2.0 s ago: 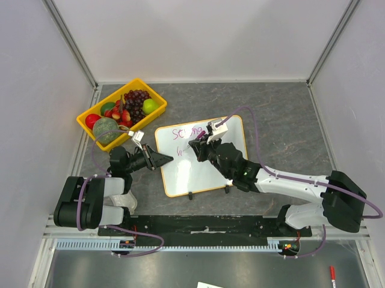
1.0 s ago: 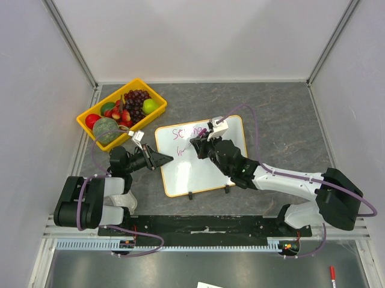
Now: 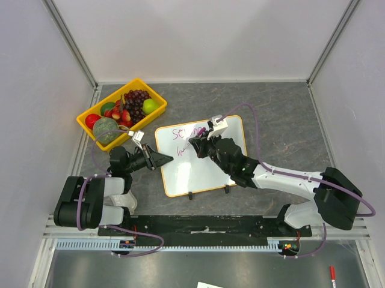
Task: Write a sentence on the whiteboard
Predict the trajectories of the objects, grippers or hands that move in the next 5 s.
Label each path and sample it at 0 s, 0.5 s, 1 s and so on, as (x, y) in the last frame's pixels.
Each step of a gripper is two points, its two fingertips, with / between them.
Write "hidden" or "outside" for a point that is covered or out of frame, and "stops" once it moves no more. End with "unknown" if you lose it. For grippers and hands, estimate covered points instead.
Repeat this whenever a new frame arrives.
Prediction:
magenta-capped white marker: (194, 139) (194, 141) (197, 142) (201, 138) (201, 137) (201, 137) (201, 140) (202, 139) (203, 135) (204, 138) (205, 138)
robot's right gripper: (192, 138)/(192, 138) (192, 141)/(192, 141) (195, 142)/(195, 142) (199, 139)/(199, 139) (200, 136)/(200, 136) (198, 137)/(198, 137) (199, 141)/(199, 141) (200, 139)/(200, 139) (202, 135)/(202, 135) (201, 138)/(201, 138) (203, 140)/(203, 140)

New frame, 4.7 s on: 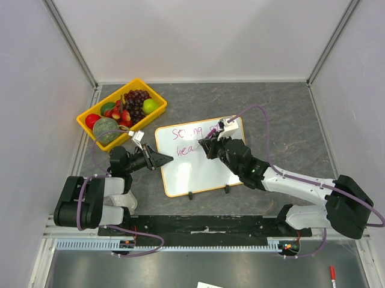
magenta-capped white marker: (205, 139) (206, 137) (207, 136) (208, 138) (208, 140) (208, 138) (208, 135) (209, 135) stops
robot's right gripper: (202, 140)/(202, 140) (203, 139)/(203, 139) (205, 135)/(205, 135) (205, 137)/(205, 137) (206, 141)/(206, 141) (205, 140)/(205, 140) (207, 135)/(207, 135) stops

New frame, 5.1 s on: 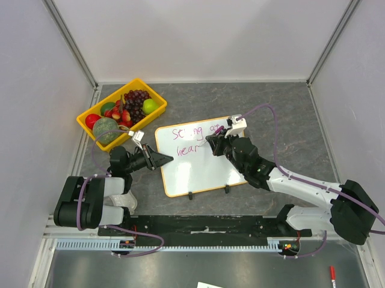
magenta-capped white marker: (212, 136) (215, 136) (215, 134) (213, 133) (213, 135) (214, 138) (215, 139) (217, 140) (222, 137) (228, 134) (232, 133)
robot's right gripper: (209, 136)/(209, 136) (213, 135)/(213, 135) (213, 134)/(213, 134) (211, 133)/(211, 133) (211, 135)/(211, 135) (212, 138)/(212, 138) (213, 139)/(213, 139) (214, 140)/(214, 140) (220, 137)/(220, 137) (225, 134)/(225, 134) (229, 132)/(229, 132)

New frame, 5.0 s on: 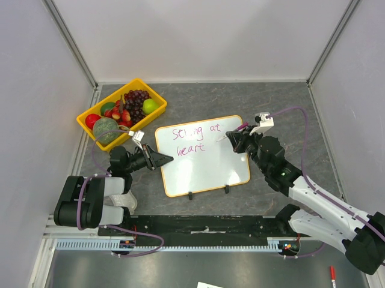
magenta-capped white marker: (232, 133) (233, 133) (231, 133) (227, 133) (225, 134) (224, 134) (225, 134) (226, 134) (226, 134) (227, 136) (227, 133)
robot's right gripper: (229, 132)/(229, 132) (231, 133)/(231, 133) (230, 133)/(230, 133) (224, 133)/(224, 133) (222, 133)/(222, 133) (221, 136)/(221, 136) (222, 137)/(222, 137) (224, 133)/(224, 133) (225, 134)/(225, 134) (225, 137)/(225, 137) (225, 133)/(225, 133)

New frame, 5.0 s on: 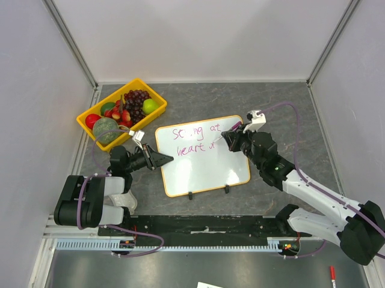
robot's right gripper: (225, 132)/(225, 132) (226, 127)/(226, 127) (227, 129)/(227, 129) (227, 134)/(227, 134) (228, 137)/(228, 137) (230, 134)/(230, 134) (229, 132)/(229, 132) (230, 136)/(230, 136) stops

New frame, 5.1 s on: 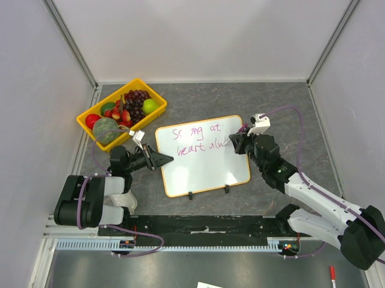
magenta-capped white marker: (235, 135) (235, 134) (235, 131) (238, 129) (241, 129) (240, 131) stops
robot's right gripper: (233, 135)/(233, 135) (233, 135)/(233, 135) (234, 131)/(234, 131) (236, 128)/(236, 128) (239, 128)/(239, 128) (238, 131)/(238, 131) stops

